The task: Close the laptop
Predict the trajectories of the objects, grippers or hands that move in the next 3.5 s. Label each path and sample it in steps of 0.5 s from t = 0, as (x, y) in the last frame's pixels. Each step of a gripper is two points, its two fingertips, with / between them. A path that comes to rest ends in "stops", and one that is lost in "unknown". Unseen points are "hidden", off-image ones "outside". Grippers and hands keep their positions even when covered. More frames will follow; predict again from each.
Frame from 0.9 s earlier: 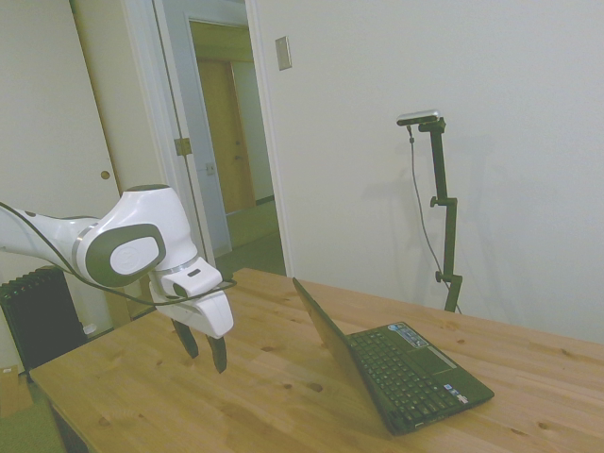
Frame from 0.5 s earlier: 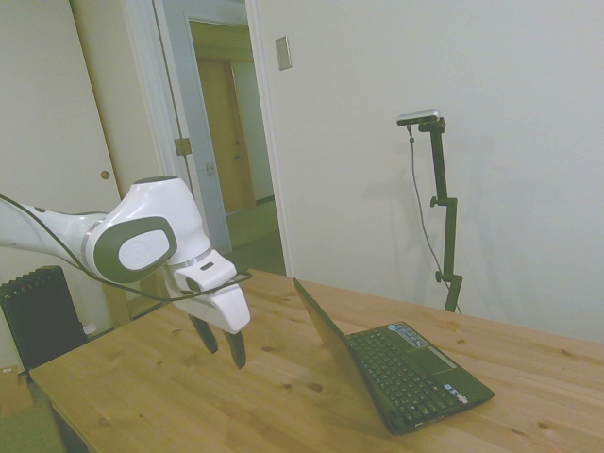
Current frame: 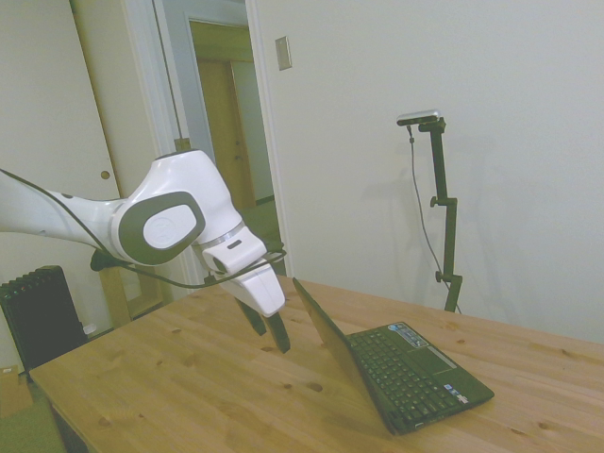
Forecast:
black laptop: (392, 366) (392, 366) (392, 366) (394, 365) (400, 363) (407, 364) (412, 372) (412, 375)
gripper: (284, 345)/(263, 329) (312, 344)/(293, 327) (317, 335)/(301, 321) (323, 326)/(314, 319) (357, 327)/(356, 327) (419, 348)/(419, 348) (427, 362)/(427, 362) (428, 376)/(428, 376)

